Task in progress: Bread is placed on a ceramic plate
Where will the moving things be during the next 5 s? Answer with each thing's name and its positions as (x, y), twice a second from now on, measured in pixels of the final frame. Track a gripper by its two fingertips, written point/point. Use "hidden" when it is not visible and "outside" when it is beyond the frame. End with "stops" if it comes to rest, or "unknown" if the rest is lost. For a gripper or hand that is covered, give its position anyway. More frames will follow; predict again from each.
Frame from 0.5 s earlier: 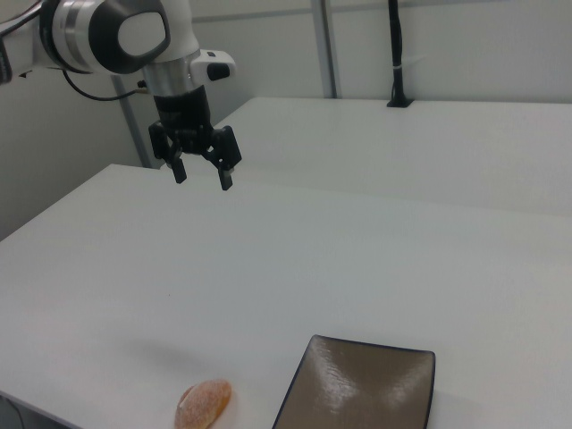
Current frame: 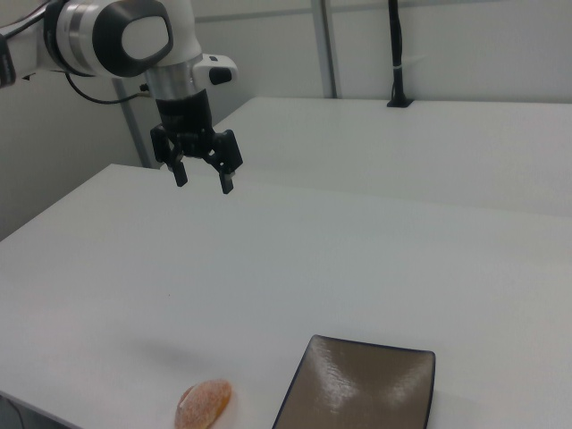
bread roll: (203, 406) (203, 406) (203, 406) (203, 406) (203, 406) (203, 406) (205, 404) (222, 365) (264, 364) (304, 372) (334, 395)
gripper: (228, 192)/(186, 186) (227, 210)/(185, 203) (209, 294)/(169, 282) (197, 377)/(158, 359) (212, 394)/(174, 375) (219, 408)/(182, 389) (209, 405)/(195, 398) (225, 365)/(213, 360) (266, 325)/(253, 317) (313, 374)/(295, 365) (353, 391)/(312, 370)

